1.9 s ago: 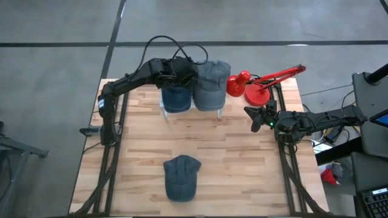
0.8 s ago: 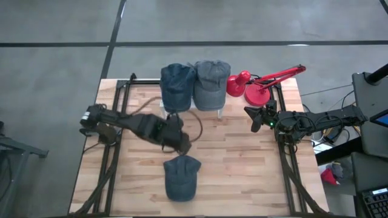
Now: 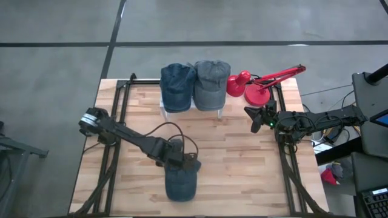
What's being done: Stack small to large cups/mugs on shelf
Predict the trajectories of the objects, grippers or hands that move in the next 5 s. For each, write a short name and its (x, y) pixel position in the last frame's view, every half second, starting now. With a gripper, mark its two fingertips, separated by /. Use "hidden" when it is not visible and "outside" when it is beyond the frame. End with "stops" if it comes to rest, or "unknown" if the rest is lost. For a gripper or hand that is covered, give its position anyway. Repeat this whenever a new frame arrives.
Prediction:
dark blue baseball cap: (181, 177) (181, 177) (181, 177) (182, 179) (184, 180) (189, 169) (193, 157) (191, 122) (183, 87) (179, 74) (179, 76)
robot's left gripper: (185, 163)/(191, 162) (182, 167)/(188, 166) (181, 168)/(186, 167) (182, 172)/(187, 172) (186, 172)/(186, 171) (189, 163)/(189, 163) (194, 148)/(194, 148) (187, 111)/(187, 111) (177, 74)/(177, 74) (174, 61)/(174, 61) (175, 66)/(176, 66)

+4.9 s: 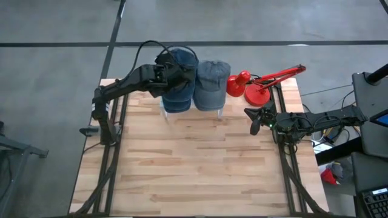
dark blue baseball cap: (179, 74) (179, 81) (180, 76) (180, 78) (180, 80) stops
robot's left gripper: (175, 64)/(175, 64) (177, 70)/(177, 70) (177, 65)/(177, 65) (174, 66)/(174, 66) (178, 70)/(179, 70) (180, 72)/(182, 72) (179, 72)/(187, 72) (173, 68)/(182, 67) (179, 88)/(187, 92) (181, 112)/(188, 118) (171, 118)/(174, 126)

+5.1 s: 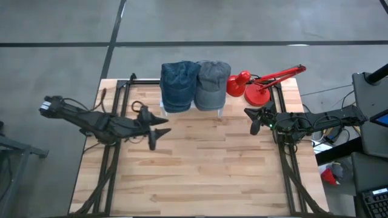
robot's left gripper: (167, 118)/(169, 126) (153, 117)/(154, 124) (152, 121)/(152, 129) (153, 129)/(153, 136) (151, 132)/(149, 141) stops
robot's right gripper: (244, 110)/(245, 110) (244, 110)/(245, 110) (245, 109)/(246, 109) (249, 109)/(249, 108) (252, 113)/(252, 113) (248, 119)/(248, 119) (247, 126)/(247, 125) stops

